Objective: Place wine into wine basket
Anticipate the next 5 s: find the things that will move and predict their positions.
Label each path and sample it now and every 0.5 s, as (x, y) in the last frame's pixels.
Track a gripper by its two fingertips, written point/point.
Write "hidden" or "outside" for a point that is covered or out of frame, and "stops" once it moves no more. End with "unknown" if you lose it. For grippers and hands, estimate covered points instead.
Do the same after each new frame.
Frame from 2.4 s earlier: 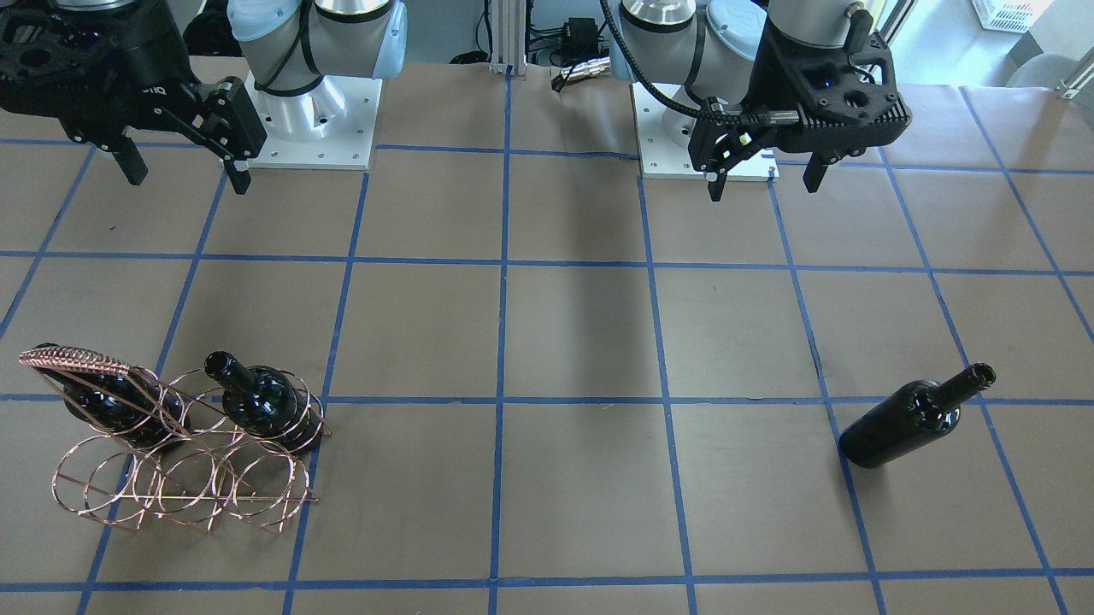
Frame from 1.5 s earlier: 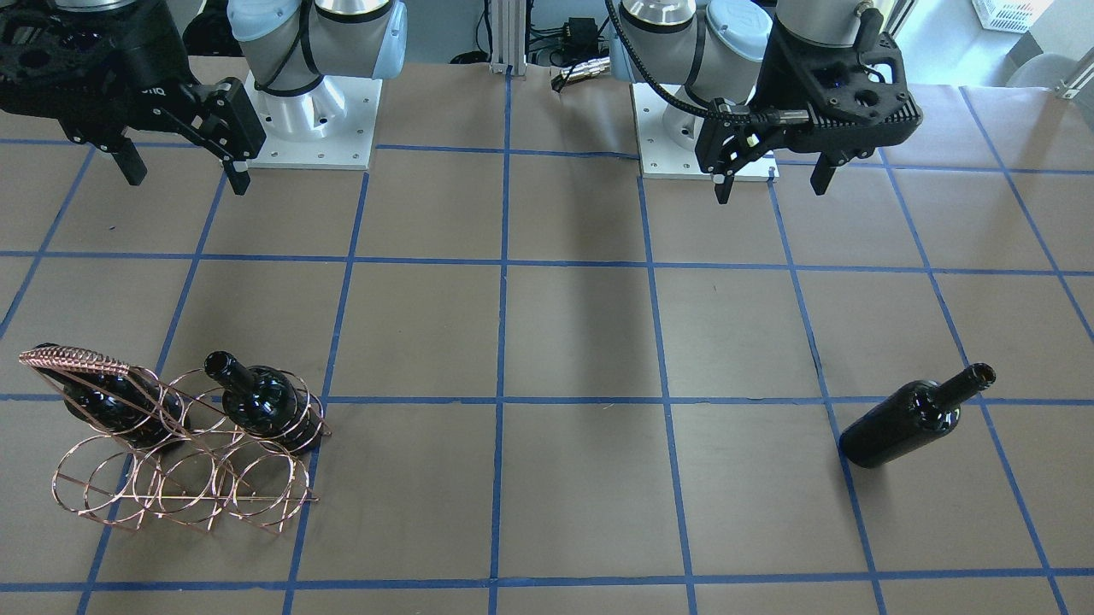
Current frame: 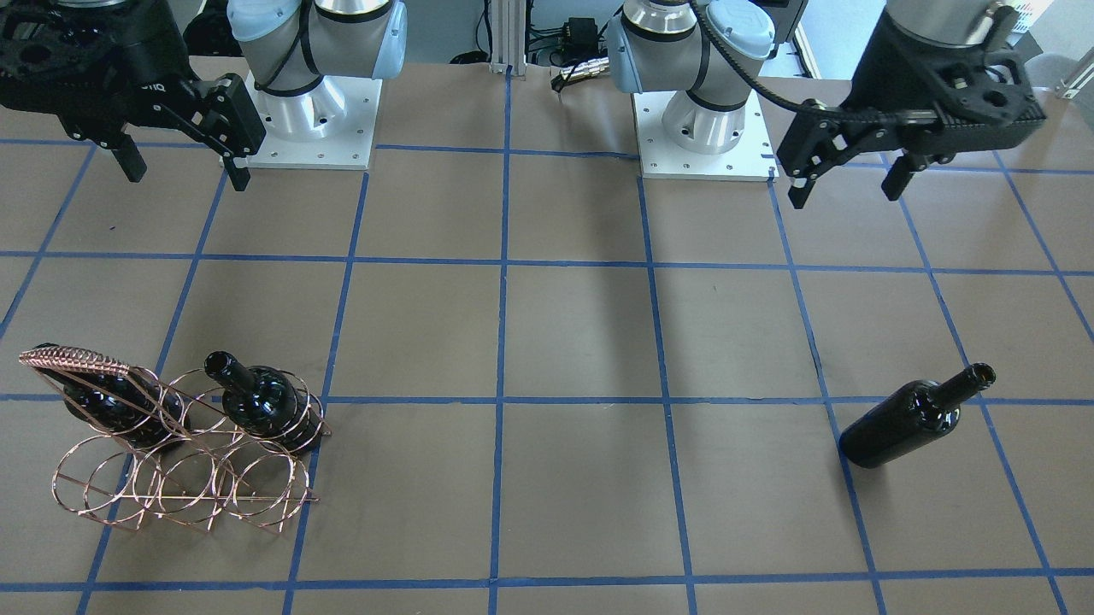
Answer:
dark wine bottle: (911, 419) (911, 419) (911, 419) (911, 419) (911, 419) (911, 419) (911, 419) (911, 419) (903, 402) (824, 367) (696, 319)
robot's left gripper: (884, 202)/(798, 208) (995, 218)/(918, 228) (1057, 269)/(996, 281) (1081, 355)/(1004, 361) (1047, 407)/(970, 408) (1002, 402)/(933, 401) (974, 398)/(928, 397) (960, 395)/(936, 395) (956, 378)/(931, 378) (867, 332)/(842, 335) (733, 281)/(709, 288)

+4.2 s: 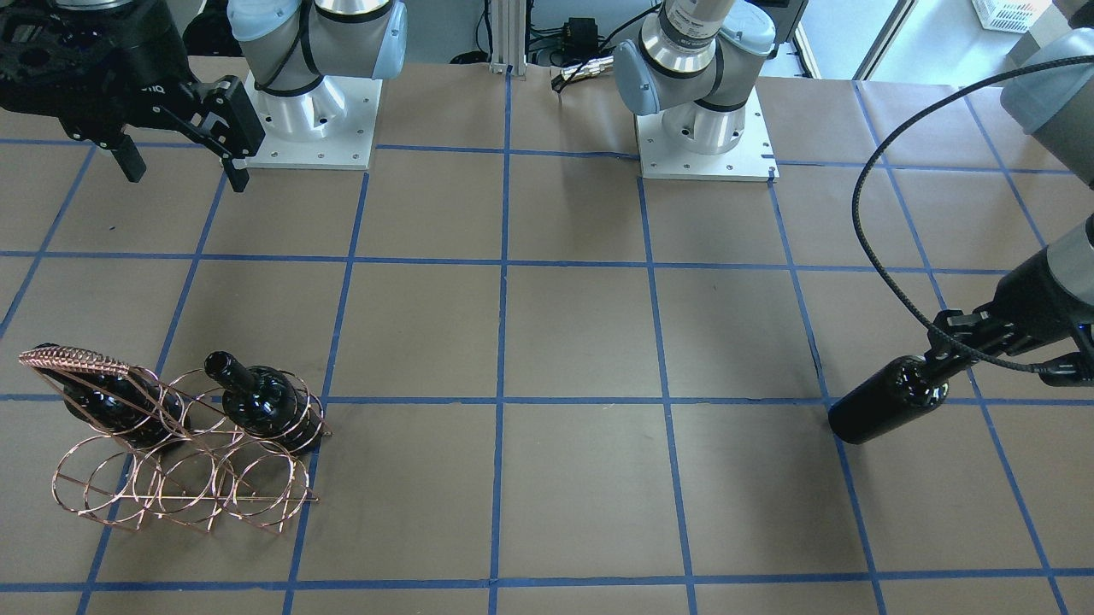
dark wine bottle: (899, 395) (770, 347) (669, 305) (628, 277) (586, 249) (567, 245) (552, 247) (539, 251) (530, 256) (529, 253) (532, 246)
robot's left gripper: (934, 360)/(909, 361) (810, 311)/(786, 315) (684, 262)/(660, 270) (605, 211)/(582, 220) (593, 196)/(571, 206) (581, 204)/(559, 213) (564, 208)/(543, 217) (550, 214)/(529, 224) (543, 218)/(523, 228) (530, 216)/(510, 226) (538, 209)/(518, 219)

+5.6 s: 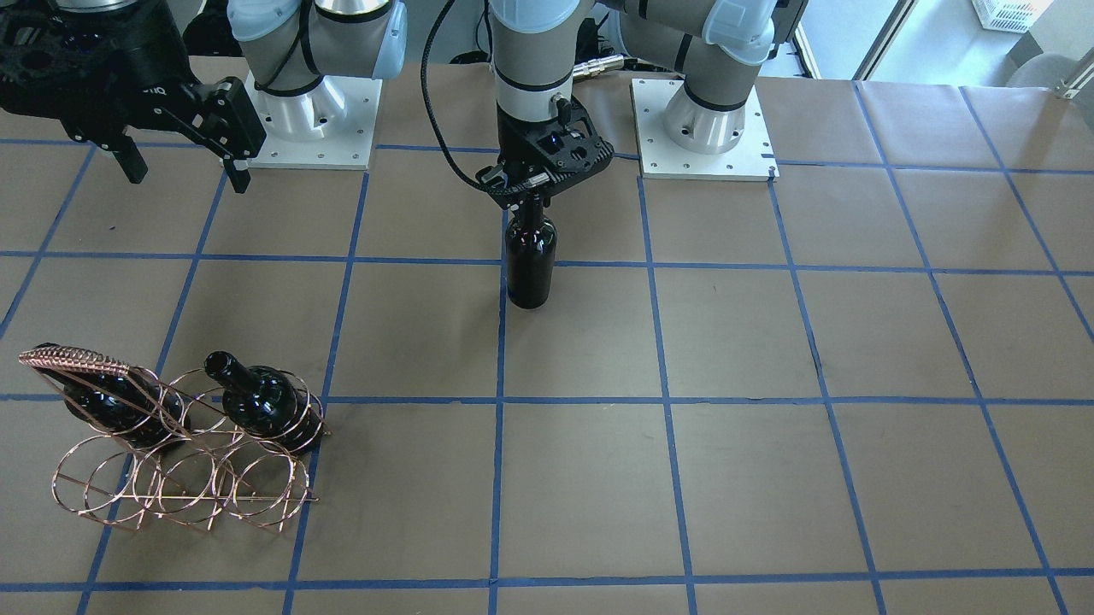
robot's left gripper: (540, 208)/(518, 219) (559, 197)/(508, 222) (609, 197)/(547, 216) (710, 193)/(633, 194) (803, 191)/(717, 184) (872, 183)/(784, 176) (895, 176)/(807, 169) (930, 164)/(842, 160) stops
robot's right gripper: (240, 188)/(142, 177) (241, 188)/(144, 177) (240, 190)/(143, 180) (238, 183)/(139, 169) (407, 188)/(322, 168) (566, 217)/(492, 198) (587, 215)/(519, 200) (580, 214)/(516, 203) (573, 214)/(518, 206) (565, 214)/(523, 208) (559, 210)/(522, 205)

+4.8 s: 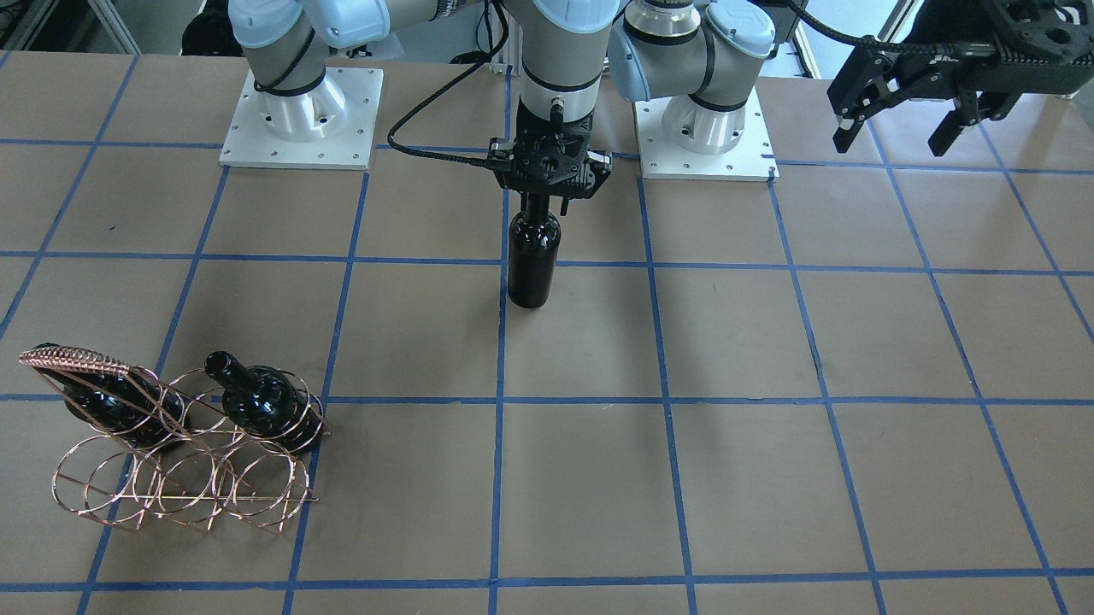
dark wine bottle: (533, 249) (533, 249) (533, 248) (484, 244) (380, 236) (276, 228) (198, 256) (135, 302) (144, 325) (155, 348) (165, 369)
robot's right gripper: (560, 212)/(524, 207) (556, 209)/(522, 204) (549, 205)/(523, 202) (547, 203)/(523, 200) (469, 187)/(442, 184) (292, 159)/(259, 155) (146, 167)/(109, 163) (93, 225)/(54, 220) (80, 280)/(42, 275) (96, 306)/(61, 301) (110, 312)/(76, 308)

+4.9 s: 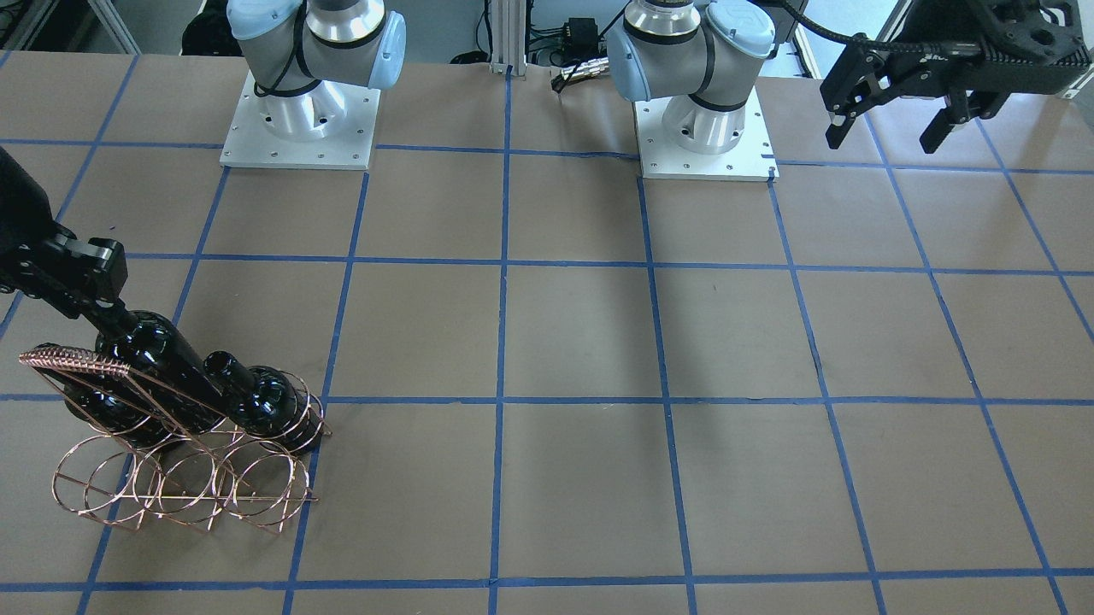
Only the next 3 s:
dark wine bottle: (164, 367) (171, 376) (178, 384) stops
robot's right gripper: (109, 310)/(74, 306) (120, 315)/(87, 312) (139, 329)/(106, 327) (141, 329)/(109, 327) (155, 296)/(62, 287) (182, 188)/(82, 179) (258, 167)/(166, 153)

